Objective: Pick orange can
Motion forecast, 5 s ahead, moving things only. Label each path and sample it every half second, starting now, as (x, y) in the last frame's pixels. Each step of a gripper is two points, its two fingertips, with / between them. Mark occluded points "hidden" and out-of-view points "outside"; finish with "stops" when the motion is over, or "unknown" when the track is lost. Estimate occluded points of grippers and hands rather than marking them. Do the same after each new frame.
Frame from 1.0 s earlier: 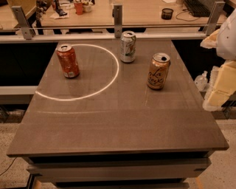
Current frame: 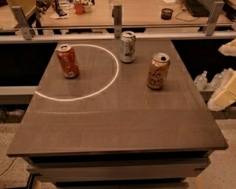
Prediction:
robot gripper: (210, 106)/(219, 50) (208, 106)/(225, 59) (206, 107)/(231, 68) (202, 107)/(231, 73) (193, 110)/(219, 72) (188, 105)/(218, 71) (180, 100)/(215, 69) (172, 94)/(206, 65) (163, 87)/(194, 60) (155, 82)/(184, 56) (148, 78)/(174, 56)

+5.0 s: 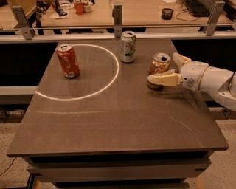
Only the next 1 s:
orange LaCroix can: (159, 72) (159, 68) (158, 65)
robot gripper: (148, 78)/(174, 56) (148, 71)/(161, 59) (148, 68)/(160, 57)

